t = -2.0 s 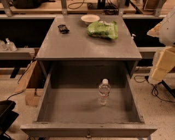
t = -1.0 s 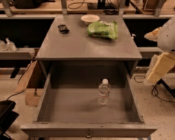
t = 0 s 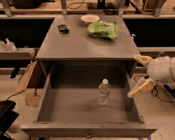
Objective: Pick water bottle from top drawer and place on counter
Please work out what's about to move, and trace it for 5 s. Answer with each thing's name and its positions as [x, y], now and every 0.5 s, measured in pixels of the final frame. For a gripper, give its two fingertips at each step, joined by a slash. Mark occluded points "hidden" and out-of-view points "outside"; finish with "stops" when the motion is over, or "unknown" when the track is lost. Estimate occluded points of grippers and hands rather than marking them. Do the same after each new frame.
clear plastic water bottle: [104, 92] [104, 92] [104, 92] [104, 92] [104, 92] [103, 92] [101, 91] [84, 101] [74, 108] stops
robot gripper with yellow fingers: [129, 95]/[135, 57] [128, 98]/[132, 59] [126, 98]/[130, 62] [118, 101]/[122, 69] [112, 104]/[114, 76] [103, 102]/[106, 78] [96, 97]/[99, 78] [96, 88]/[97, 82] [96, 85]/[96, 83] [95, 89]/[96, 80] [94, 93]/[95, 77]

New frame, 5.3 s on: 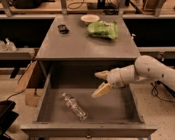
robot gripper with yellow fingers: [93, 96]/[95, 74] [85, 102]/[92, 75] [78, 108]/[87, 78] [75, 110]/[86, 80] [73, 109]/[85, 81] [66, 109]/[82, 80] [64, 110]/[83, 82] [64, 110]/[87, 86] [64, 110]/[87, 88] [58, 111]/[83, 90] [60, 110]/[79, 95]

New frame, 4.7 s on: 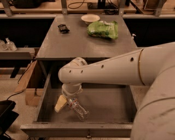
clear plastic water bottle: [77, 107] [75, 108] [75, 108] [76, 107] [77, 106] [89, 91] [107, 72] [112, 65] [118, 58] [123, 51] [121, 44]
robot gripper with yellow fingers: [57, 111]/[82, 91] [62, 109]/[77, 98] [65, 108]/[75, 100] [65, 107]/[75, 100] [66, 106]/[74, 98] [78, 91]/[85, 84] [95, 69]/[101, 63] [102, 61]/[105, 56] [109, 54]/[111, 49] [116, 47]/[117, 42] [114, 40]/[115, 36]

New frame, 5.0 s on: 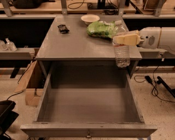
clear plastic water bottle: [121, 44] [108, 27] [93, 16] [79, 17] [70, 23] [66, 29] [65, 32] [66, 33] [66, 33] [66, 33] [68, 31]
robot gripper with yellow fingers: [114, 40]/[115, 36] [102, 23]/[103, 19] [87, 11]/[89, 7] [72, 13]/[76, 9] [63, 20]/[69, 14] [59, 26]/[66, 20] [58, 29]/[66, 23] [59, 30]/[67, 24] [59, 30]/[67, 24] [59, 30]/[68, 24] [60, 30]/[71, 24]

